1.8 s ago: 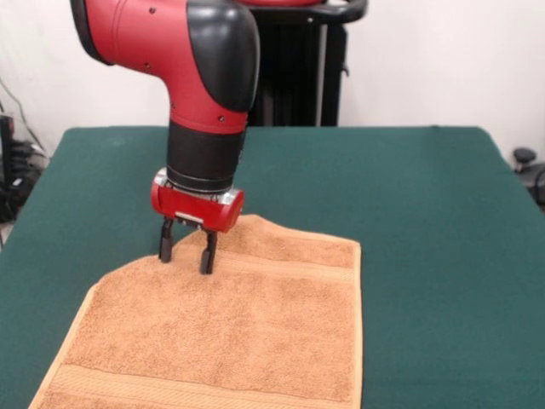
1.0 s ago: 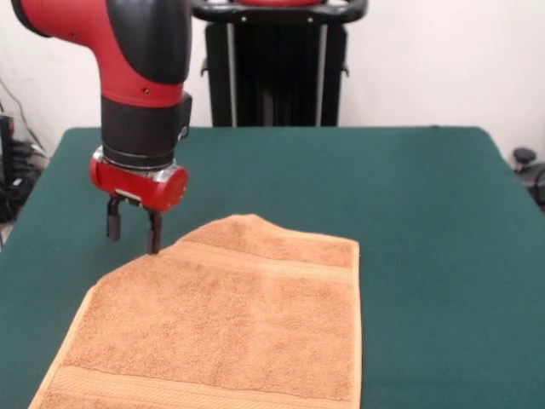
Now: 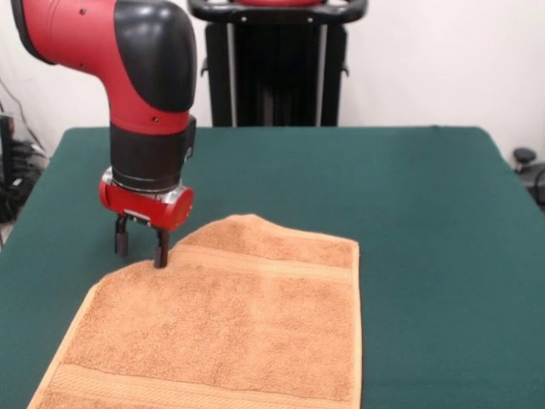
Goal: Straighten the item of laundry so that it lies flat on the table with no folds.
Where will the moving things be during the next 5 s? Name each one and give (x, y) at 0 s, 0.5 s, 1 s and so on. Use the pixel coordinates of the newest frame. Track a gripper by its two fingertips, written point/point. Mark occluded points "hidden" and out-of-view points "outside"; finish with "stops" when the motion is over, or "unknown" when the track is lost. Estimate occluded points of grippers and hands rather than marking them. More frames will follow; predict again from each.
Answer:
gripper: (154, 268)/(127, 258) (154, 268)/(126, 258) (150, 269)/(150, 269) (150, 269)/(150, 269) (152, 264)/(152, 264) (162, 243)/(162, 243) (165, 231)/(165, 231) (156, 231)/(156, 231) (162, 262)/(162, 262) (178, 276)/(178, 276) (175, 293)/(175, 293)

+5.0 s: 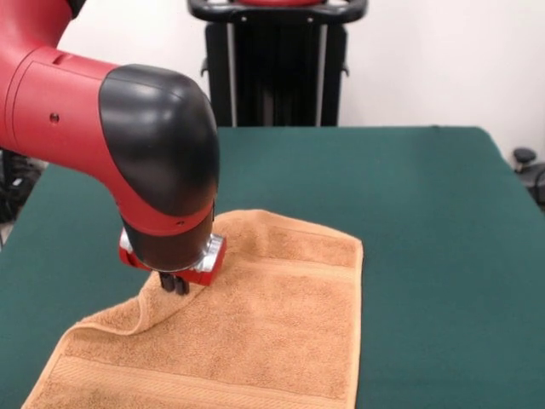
orange towel: (226, 327) (225, 328) (225, 329) (226, 330) (226, 330) (226, 330) (215, 325) stops
gripper: (175, 293)/(175, 293) (174, 301)/(174, 301) (176, 311)/(176, 311) (178, 319)/(178, 319) (178, 324)/(178, 324) (187, 340)/(187, 340) (191, 354)/(191, 354) (190, 348)/(190, 348) (181, 335)/(181, 335) (123, 261)/(123, 261) (55, 230)/(55, 230)

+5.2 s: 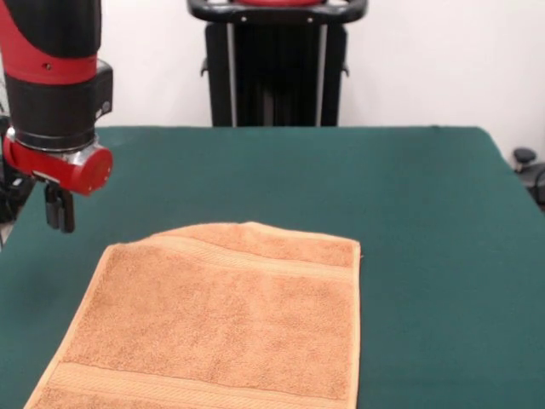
gripper: (60, 230)/(60, 230) (96, 240)/(96, 240) (102, 243)/(102, 243) (113, 248)/(113, 248) (123, 251)/(123, 251) (145, 243)/(145, 243) (149, 218)/(149, 218) (149, 226)/(149, 226) (166, 249)/(166, 249) (165, 250)/(165, 250) (164, 253)/(136, 246)

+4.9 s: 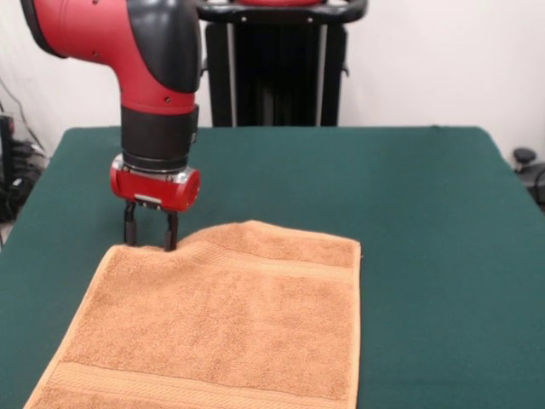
gripper: (164, 253)/(136, 246) (165, 254)/(136, 247) (165, 253)/(136, 246) (158, 253)/(139, 248) (128, 255)/(128, 255) (121, 255)/(121, 255) (122, 250)/(122, 250) (105, 215)/(105, 215) (95, 187)/(95, 187) (94, 185)/(94, 185) (107, 193)/(107, 193)

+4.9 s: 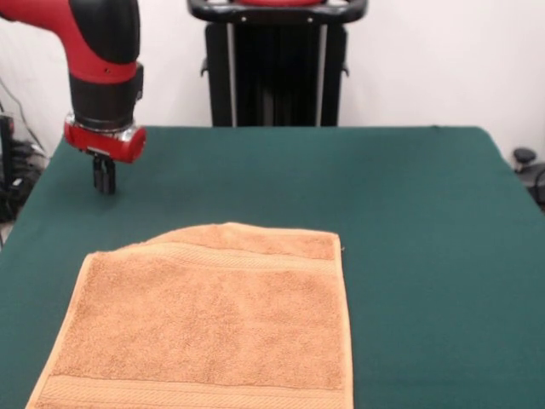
gripper: (106, 192)/(106, 192) (112, 191)/(112, 191) (134, 195)/(134, 195) (175, 197)/(175, 197) (209, 201)/(209, 201) (227, 226)/(227, 226) (236, 237)/(236, 237) (256, 239)/(256, 239) (257, 237)/(257, 237) (264, 235)/(264, 235) (283, 237)/(283, 237)

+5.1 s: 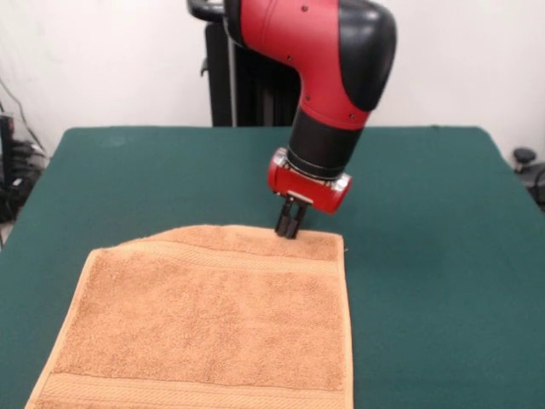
gripper: (283, 239)/(283, 239) (281, 240)/(280, 239) (280, 242)/(275, 240) (277, 245)/(272, 242) (260, 253)/(260, 253) (258, 254)/(258, 254) (262, 251)/(262, 251) (288, 210)/(288, 210) (301, 184)/(301, 184) (251, 221)/(251, 221) (248, 243)/(248, 243)

